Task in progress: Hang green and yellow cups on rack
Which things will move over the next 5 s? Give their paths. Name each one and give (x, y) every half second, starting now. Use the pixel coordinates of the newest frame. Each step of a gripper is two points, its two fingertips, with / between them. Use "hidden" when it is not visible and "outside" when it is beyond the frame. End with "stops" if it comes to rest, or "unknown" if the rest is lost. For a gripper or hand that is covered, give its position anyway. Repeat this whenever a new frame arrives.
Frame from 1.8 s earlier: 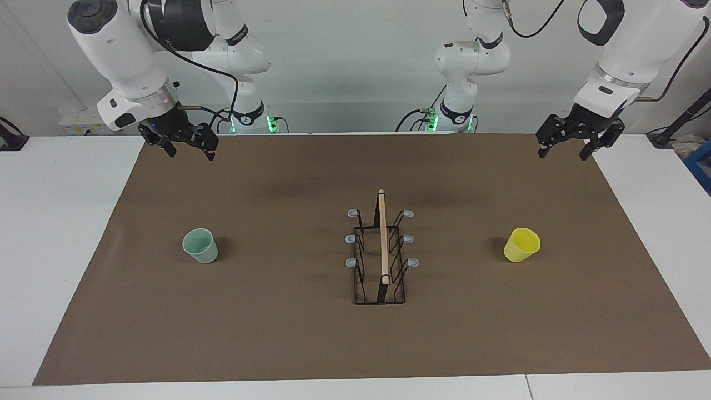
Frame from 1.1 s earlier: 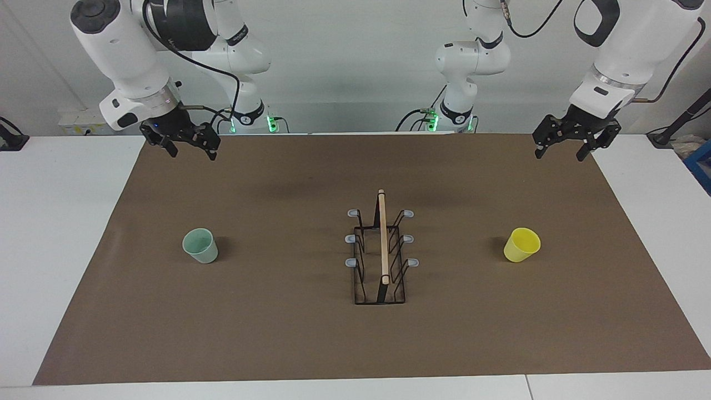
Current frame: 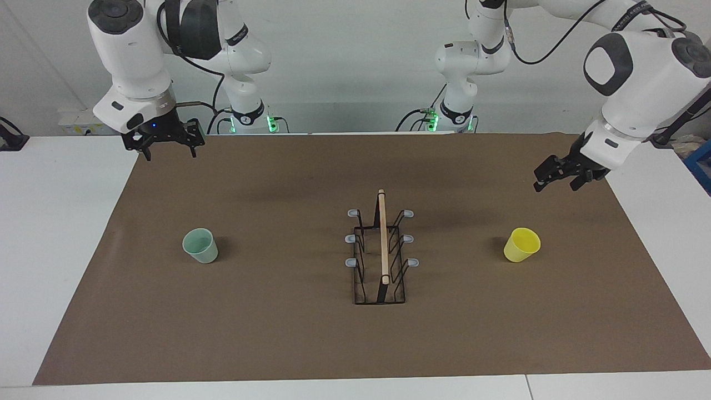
yellow cup: (522, 244) (522, 244) (522, 244) (522, 244) (522, 244) (521, 244) (518, 242) (517, 241) (517, 241) (509, 245) (501, 243)
robot's left gripper: (539, 189)/(573, 188) (547, 229)/(570, 216) (561, 272)/(566, 244) (578, 286)/(569, 255) (589, 282)/(573, 252) (566, 274)/(545, 246) (545, 260)/(524, 235) (530, 257)/(509, 234) (527, 261)/(505, 238) (509, 266)/(494, 250) (510, 266)/(494, 251)
robot's right gripper: (151, 158)/(193, 154) (166, 163)/(204, 157) (175, 191)/(204, 177) (170, 213)/(192, 194) (185, 232)/(199, 209) (200, 243)/(207, 219) (209, 257)/(211, 232) (210, 258)/(212, 233) (213, 257)/(216, 233) (212, 256)/(215, 233) (207, 263)/(204, 238)

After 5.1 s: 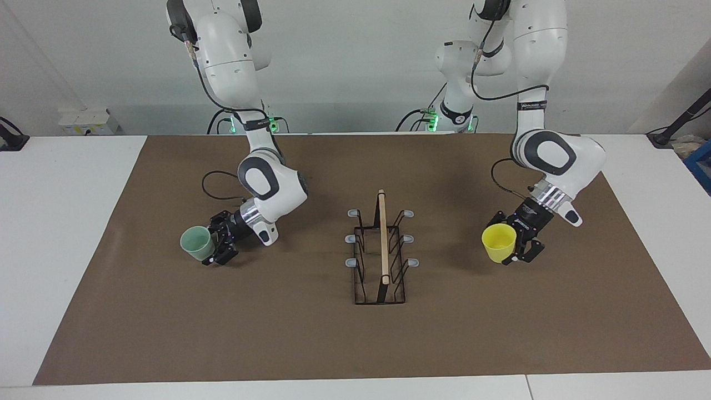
green cup: (198, 243) (194, 242) (192, 239) (187, 232) (189, 218) (225, 207) (259, 199) (292, 192) (308, 187) (316, 190) (331, 194)
yellow cup: (499, 242) (476, 242) (481, 240) (485, 237) (470, 232) (449, 221) (431, 212) (418, 209) (408, 215) (404, 222) (404, 222)
robot's left gripper: (503, 266)/(488, 251) (485, 266)/(476, 253) (490, 265)/(492, 254) (486, 260)/(502, 251) (467, 252)/(485, 240) (446, 238)/(463, 225) (431, 232)/(447, 219) (421, 227)/(436, 215) (408, 222)/(427, 208) (414, 219)/(440, 202) (474, 225)/(503, 206)
robot's right gripper: (205, 263)/(202, 238) (196, 263)/(194, 238) (192, 260)/(191, 243) (183, 252)/(186, 235) (183, 236)/(193, 220) (213, 221)/(229, 206) (256, 218)/(273, 202) (290, 210)/(307, 193) (314, 208)/(331, 190) (310, 209)/(329, 189) (333, 213)/(352, 194)

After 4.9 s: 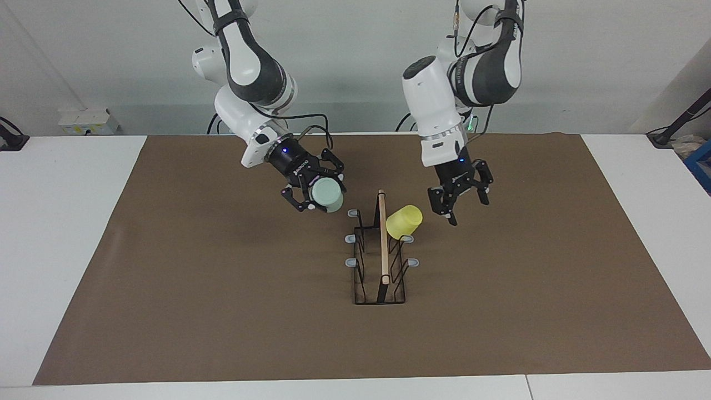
green cup: (328, 194) (346, 194) (347, 203) (349, 203) (352, 204) (355, 211) (357, 217) stops
robot's left gripper: (458, 224)/(487, 205) (534, 214)/(566, 200) (559, 192)/(594, 186) (555, 167)/(594, 167) (546, 165)/(584, 166) stops
robot's right gripper: (329, 213)/(348, 194) (347, 212)/(365, 194) (348, 220)/(366, 204) (350, 219)/(368, 203) (354, 220)/(371, 203) (356, 225)/(373, 209) (361, 231)/(376, 215) (350, 233)/(373, 211) (350, 222)/(376, 200) (330, 214)/(360, 194) (310, 224)/(339, 207)

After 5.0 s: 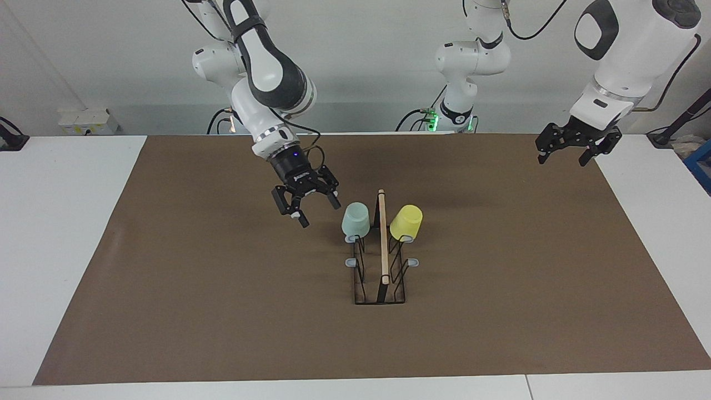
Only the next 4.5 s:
robot's left gripper: (543, 161)/(581, 163) (543, 161)/(581, 163) (543, 161)/(581, 163) (543, 161)/(581, 163) (543, 161)/(581, 163) (543, 161)/(581, 162) (544, 161)/(582, 162) (559, 151)/(599, 151) (558, 146)/(597, 148) (557, 145)/(596, 147)
robot's right gripper: (309, 226)/(338, 209) (302, 234)/(325, 217) (289, 238)/(305, 220) (246, 224)/(258, 196) (230, 211)/(249, 181) (211, 201)/(242, 178) (197, 178)/(233, 167) (205, 161)/(241, 157) (190, 161)/(226, 158) (177, 159)/(215, 157)

